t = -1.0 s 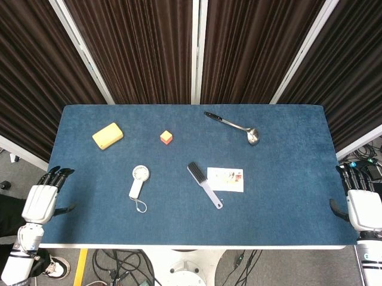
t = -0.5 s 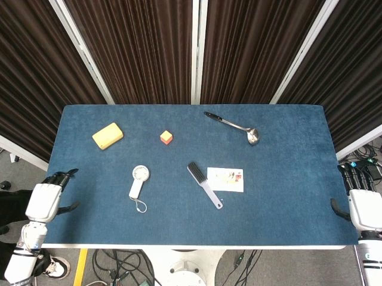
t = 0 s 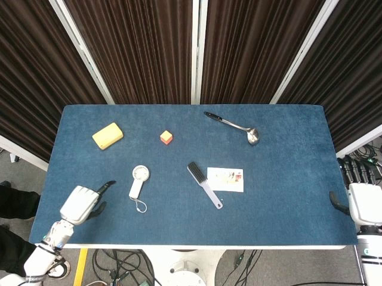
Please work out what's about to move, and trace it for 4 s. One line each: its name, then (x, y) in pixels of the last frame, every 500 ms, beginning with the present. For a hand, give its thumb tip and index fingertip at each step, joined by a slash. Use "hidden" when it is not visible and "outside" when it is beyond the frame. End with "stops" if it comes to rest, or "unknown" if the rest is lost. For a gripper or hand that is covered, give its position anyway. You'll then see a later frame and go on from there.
left robot hand: (106, 203)/(115, 182) (125, 204)/(138, 185) (128, 200)/(140, 181) (125, 198)/(137, 181) (128, 199)/(138, 181) (129, 200)/(139, 182) (124, 197)/(134, 180) (108, 190)/(114, 172) (75, 189)/(76, 166)

